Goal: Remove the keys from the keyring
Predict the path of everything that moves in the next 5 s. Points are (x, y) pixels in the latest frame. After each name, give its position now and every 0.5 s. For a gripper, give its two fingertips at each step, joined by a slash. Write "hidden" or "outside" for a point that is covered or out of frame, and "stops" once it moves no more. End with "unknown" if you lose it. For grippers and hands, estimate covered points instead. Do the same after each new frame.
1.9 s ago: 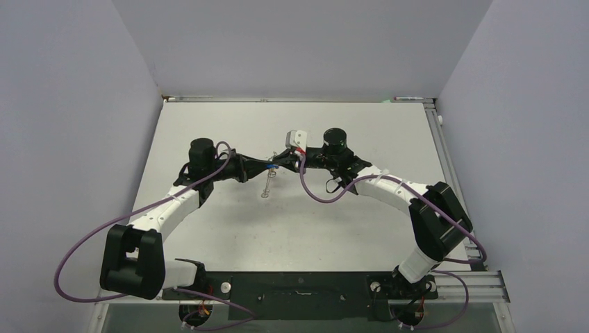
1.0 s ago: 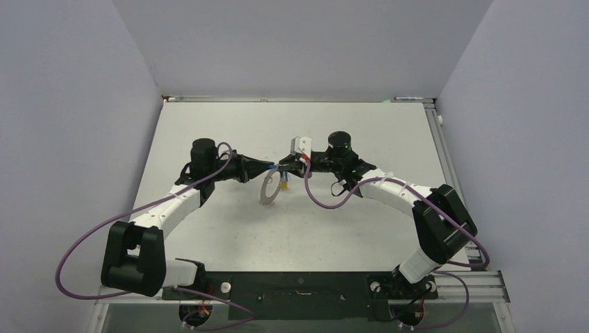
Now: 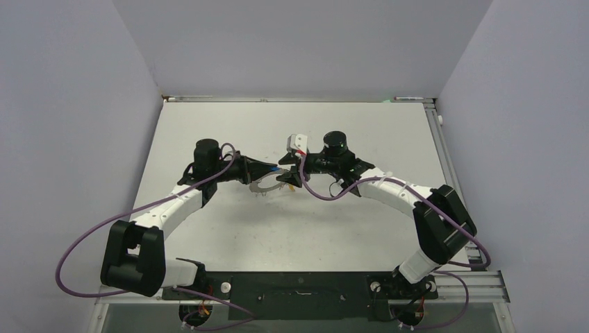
large metal keyring: (269, 181) (272, 181) (273, 180) (276, 180) (279, 184) (276, 180) (285, 182) (286, 186) (287, 189) stops
yellow key tag: (291, 188) (291, 197) (289, 197) (281, 195) (258, 191) (257, 187) (270, 184) (271, 188) (274, 187) (277, 189) (278, 190)
blue key tag: hidden hidden hidden (284, 190) hidden hidden hidden (273, 179) (276, 179) (279, 180) (281, 181)

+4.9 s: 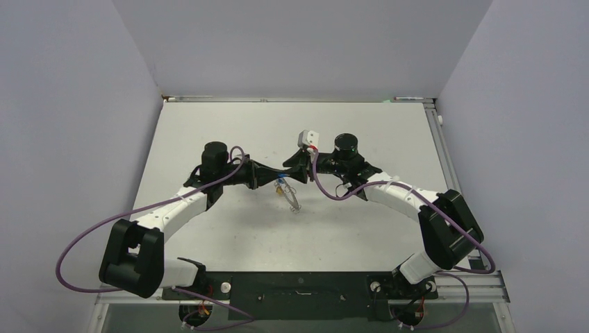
large metal keyring: (289, 193) (288, 191) (289, 188) (294, 182) (299, 176) (302, 175) (303, 174) (308, 172) (346, 171) (362, 176) (335, 187)
blue key tag: (281, 175) (280, 174) (273, 171) (254, 162) (235, 154) hidden (197, 186) stops
yellow key tag: (279, 190) (276, 189) (277, 186) (286, 180) (294, 175) (299, 172) (301, 170) (302, 170) (345, 170) (378, 171) hidden
blue key tag: (282, 181) (279, 180) (280, 178) (288, 172) (295, 167) (298, 164) (299, 164) (308, 165) (351, 163) (378, 163) hidden
robot's left gripper: (285, 174)/(285, 172) (285, 174)/(285, 172) (282, 174)/(281, 173) (276, 175)/(276, 173) (240, 149)/(240, 149) (190, 172)/(191, 172) (193, 179)/(194, 179) (195, 175)/(206, 180) (196, 168)/(221, 177) (200, 166)/(226, 174) (204, 167)/(230, 174)
robot's right gripper: (281, 173)/(282, 165) (281, 174)/(281, 171) (285, 172)/(286, 169) (291, 162)/(292, 159) (298, 160)/(299, 157) (300, 158)/(301, 156) (301, 158)/(302, 156) (312, 154)/(314, 152) (353, 145)/(355, 143) (365, 159)/(367, 157) (318, 177)/(320, 175)

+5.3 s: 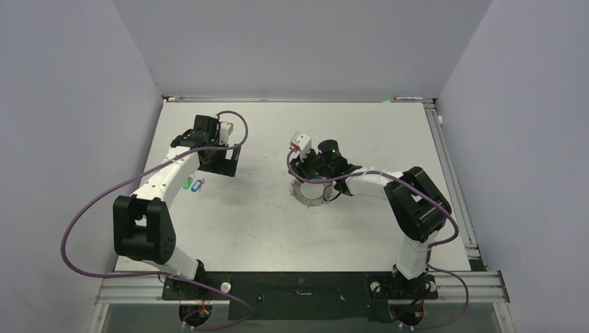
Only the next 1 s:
robot's left gripper: (207, 170)/(233, 175) (208, 153)/(234, 157) (186, 137)/(211, 136)
robot's right gripper: (289, 171)/(295, 162) (293, 149)/(309, 130) (379, 134)/(402, 127)

